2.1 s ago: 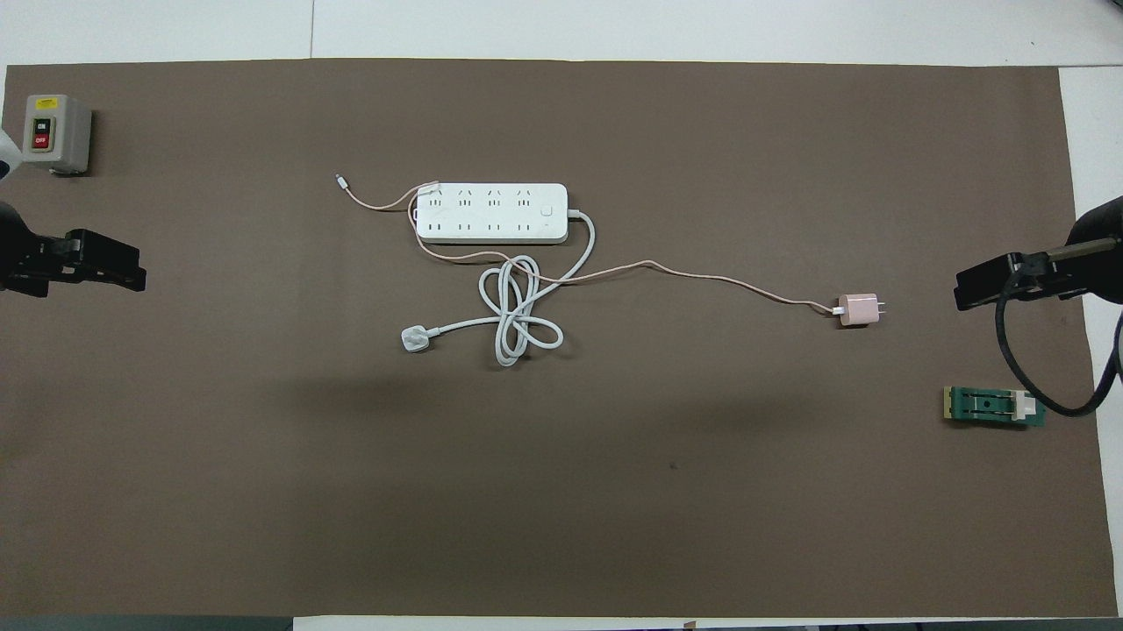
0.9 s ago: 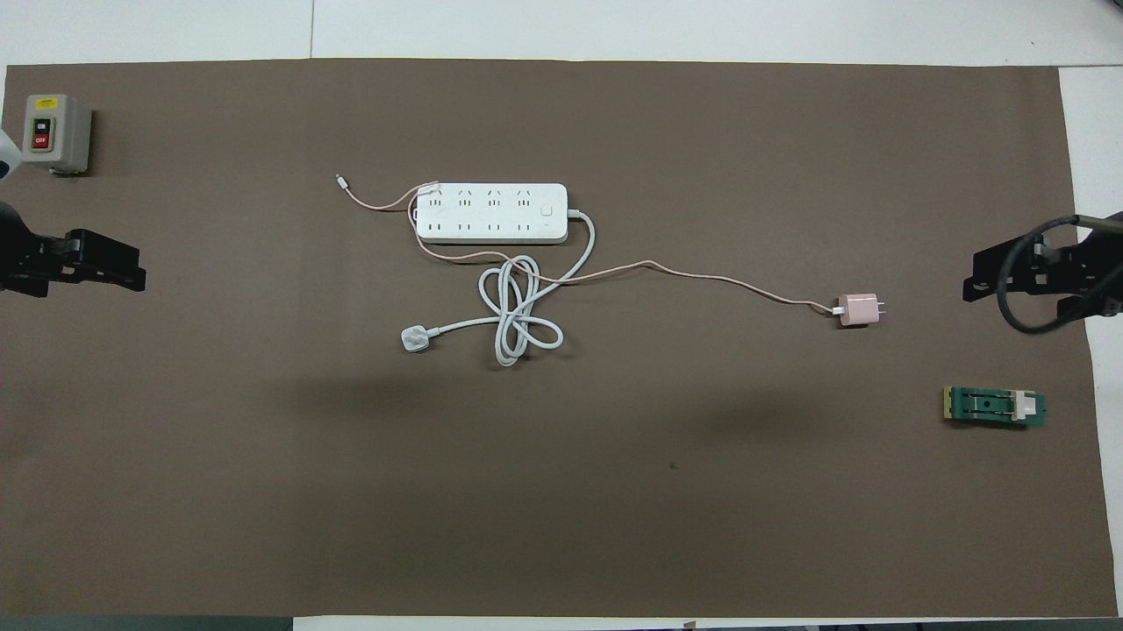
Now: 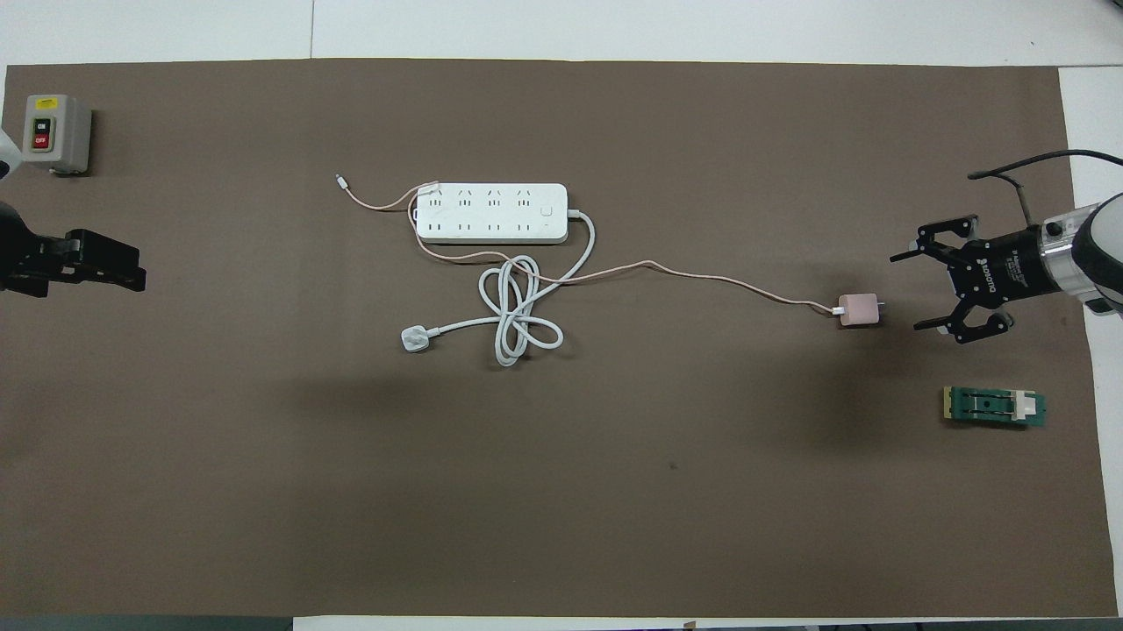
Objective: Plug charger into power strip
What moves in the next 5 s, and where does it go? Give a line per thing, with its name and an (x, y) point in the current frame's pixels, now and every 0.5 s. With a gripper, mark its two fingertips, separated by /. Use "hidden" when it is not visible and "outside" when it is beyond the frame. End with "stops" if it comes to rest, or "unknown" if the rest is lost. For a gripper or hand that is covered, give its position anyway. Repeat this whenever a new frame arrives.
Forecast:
pink charger: (858, 310) (858, 310) (858, 310) (859, 310) (855, 302) (788, 269) (645, 233) (482, 253) (456, 268) (447, 278) (446, 273)
robot's left gripper: (135, 280)/(43, 286) (135, 280)/(43, 286) (135, 280)/(43, 286) (135, 280)/(43, 286) (135, 280)/(43, 286) (135, 280)/(43, 286) (135, 280)/(43, 286) (148, 265)/(64, 277) (156, 242)/(113, 265) (238, 236)/(238, 263) (315, 256)/(335, 272)
robot's right gripper: (914, 322)/(892, 261) (880, 324)/(864, 264) (869, 331)/(853, 273) (854, 329)/(843, 290) (853, 323)/(845, 294) (809, 277)/(800, 245) (634, 247)/(627, 209) (467, 280)/(464, 240) (452, 292)/(450, 252) (444, 302)/(442, 263) (441, 295)/(439, 257)

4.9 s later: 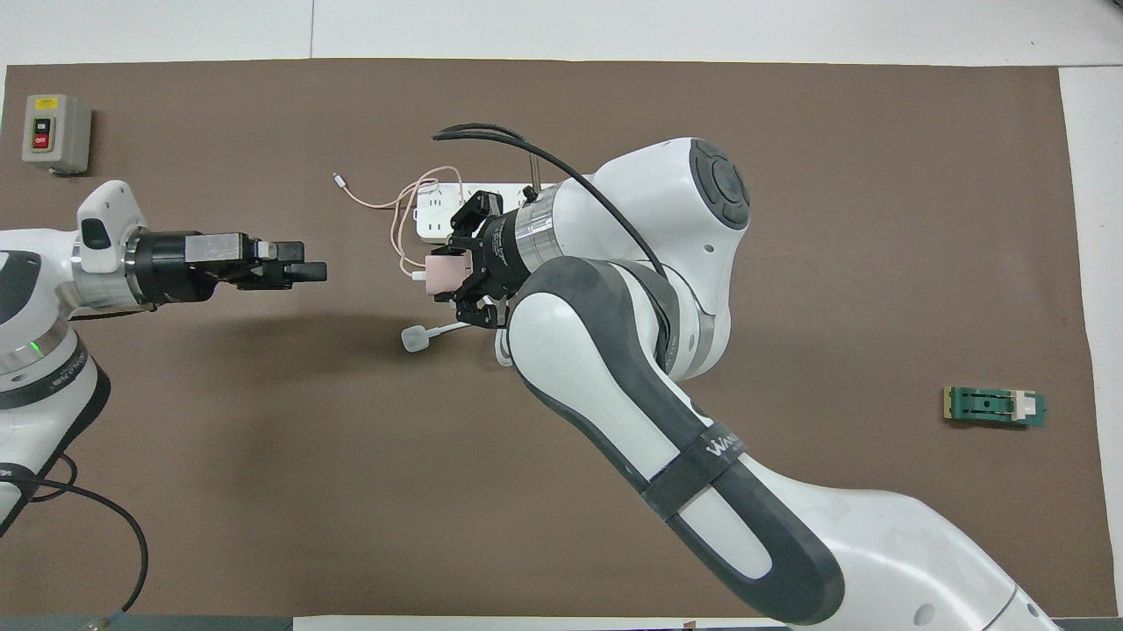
pink charger: (446, 273) (446, 272) (447, 270) (447, 268) (447, 268) (447, 268) (447, 268) (423, 263) (351, 236) (249, 167) (197, 95)
robot's left gripper: (302, 251)/(323, 269) (367, 277)/(385, 291) (406, 272)/(423, 288) (426, 269)/(442, 286) (442, 268)/(455, 284) (456, 272)/(461, 280) (454, 275)/(458, 279) (447, 271)/(451, 276) (352, 248)/(350, 251) (267, 192)/(253, 185) (183, 88)/(167, 68)
robot's right gripper: (442, 296)/(439, 257) (442, 292)/(439, 254) (442, 292)/(440, 254) (443, 291)/(440, 253) (443, 291)/(441, 252) (443, 291)/(441, 252) (441, 291)/(440, 253) (448, 299)/(448, 233) (494, 259)/(497, 182) (617, 216)/(617, 133) (778, 244)/(733, 171)

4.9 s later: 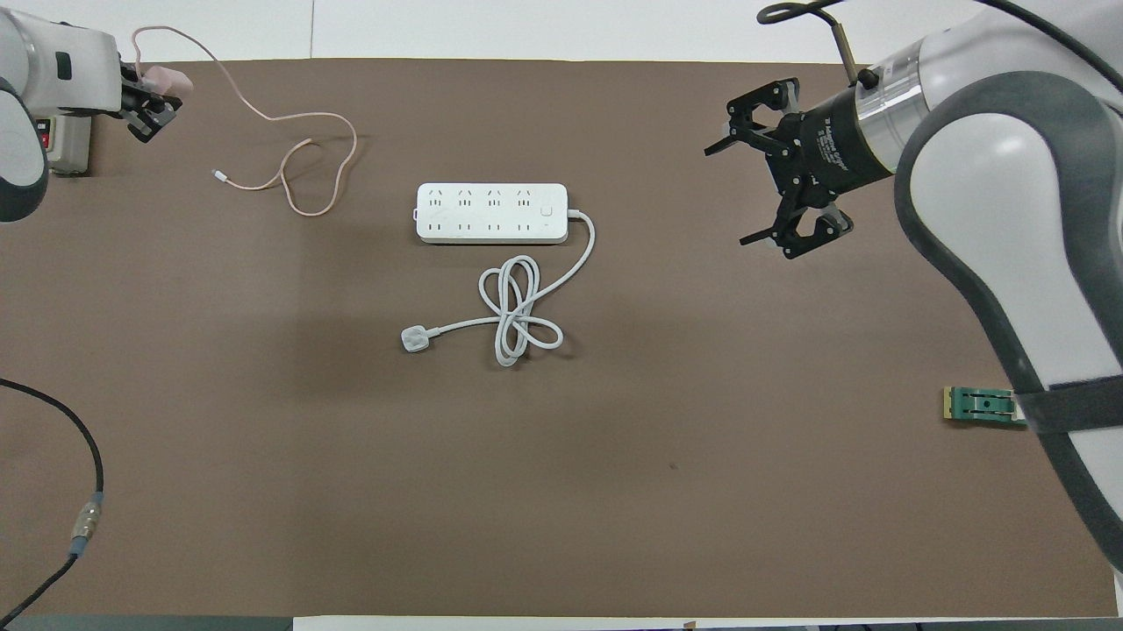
pink charger: (167, 84) (289, 129) (384, 165) hidden hidden hidden hidden hidden hidden hidden hidden
robot's left gripper: (173, 106)/(156, 88) (323, 117)/(312, 96) (392, 192)/(383, 174) (422, 215)/(413, 198) (431, 227)/(423, 210) (429, 229)/(421, 212) (419, 226)/(412, 208) (423, 225)/(416, 207) (425, 226)/(419, 208) (426, 232)/(421, 214) (432, 240)/(426, 221)
robot's right gripper: (740, 234)/(710, 153) (908, 243)/(828, 217) (1012, 267)/(918, 279) (1018, 297)/(926, 308) (1032, 284)/(937, 295) (1034, 287)/(938, 298) (1028, 288)/(933, 298) (1025, 287)/(930, 298) (1022, 287)/(927, 299) stops

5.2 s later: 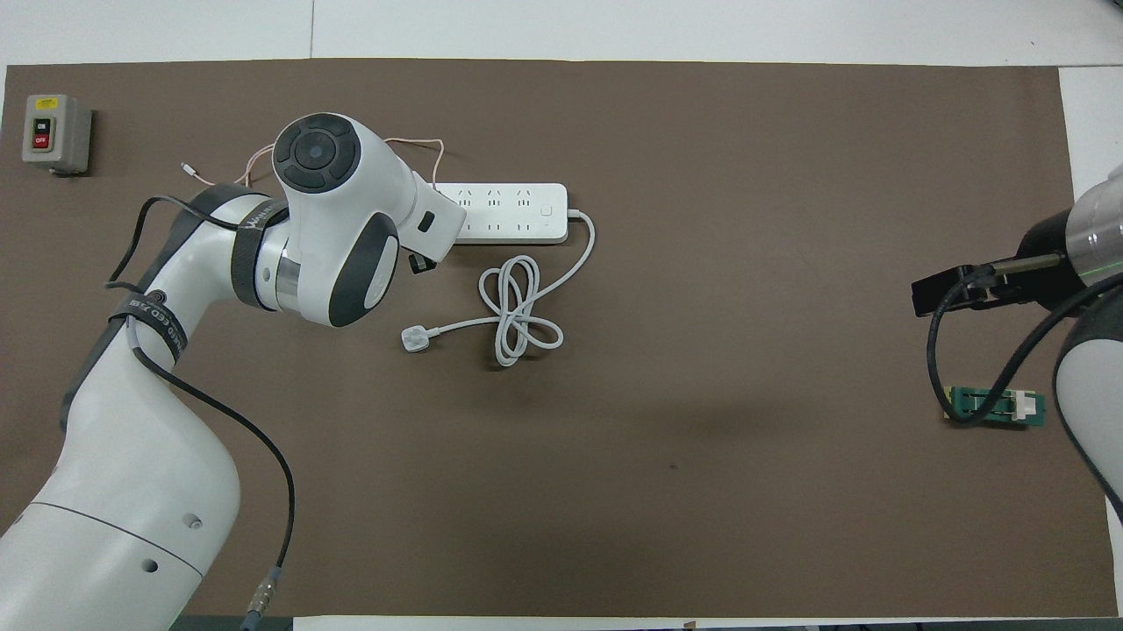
robot's left gripper: (431, 240)/(426, 221) (422, 234)/(416, 216) (425, 230)/(419, 212) (426, 232)/(420, 214) (426, 234)/(420, 216) (426, 235)/(421, 216) (435, 237)/(430, 219) (412, 219)/(406, 201) (419, 218)/(414, 199) (422, 220)/(417, 201) (424, 229)/(420, 211)

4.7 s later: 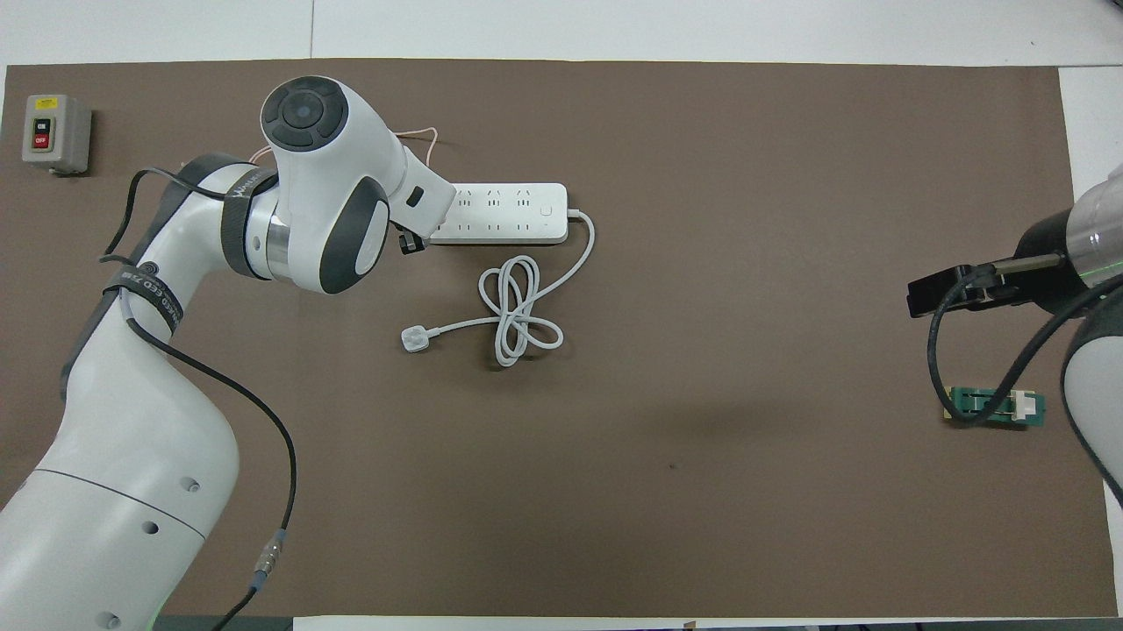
robot's left gripper: (424, 225)/(419, 206) (425, 231)/(421, 212) (425, 233)/(421, 215) (426, 234)/(423, 216) (426, 234)/(424, 216) (426, 234)/(425, 215) (426, 234)/(425, 215) (429, 234)/(428, 214) (425, 229)/(421, 185) (383, 215)/(374, 146) (267, 218)/(244, 140)

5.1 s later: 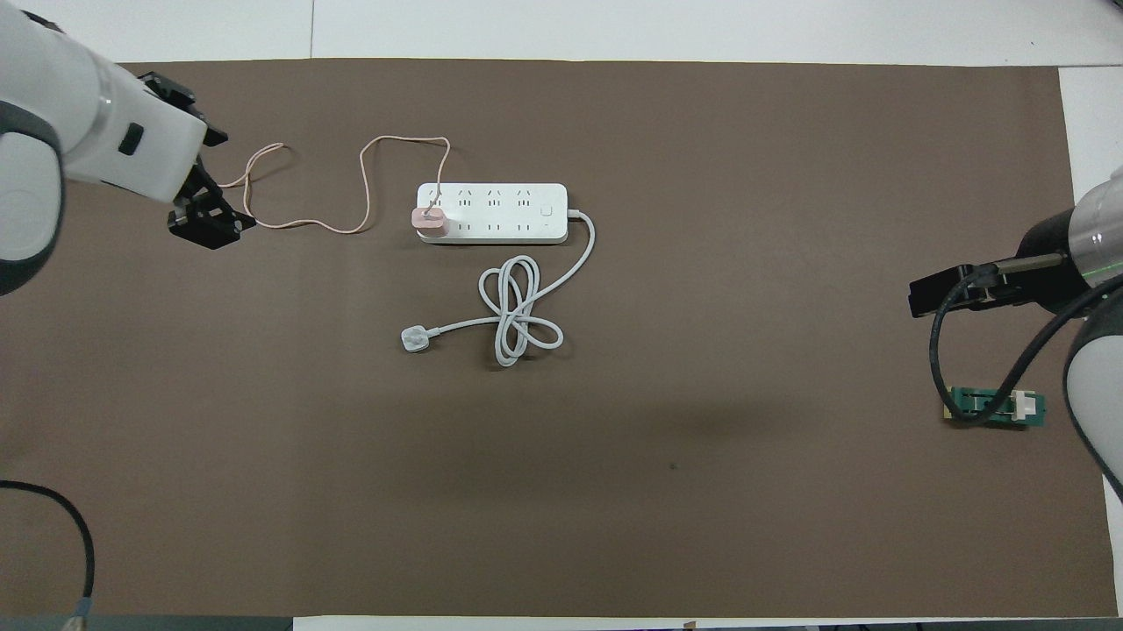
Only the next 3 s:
robot's left gripper: (243, 221)/(214, 142) (180, 225)/(100, 186) (101, 220)/(8, 219) (99, 241)/(7, 253) (78, 256)/outside (51, 267)/outside (92, 265)/outside

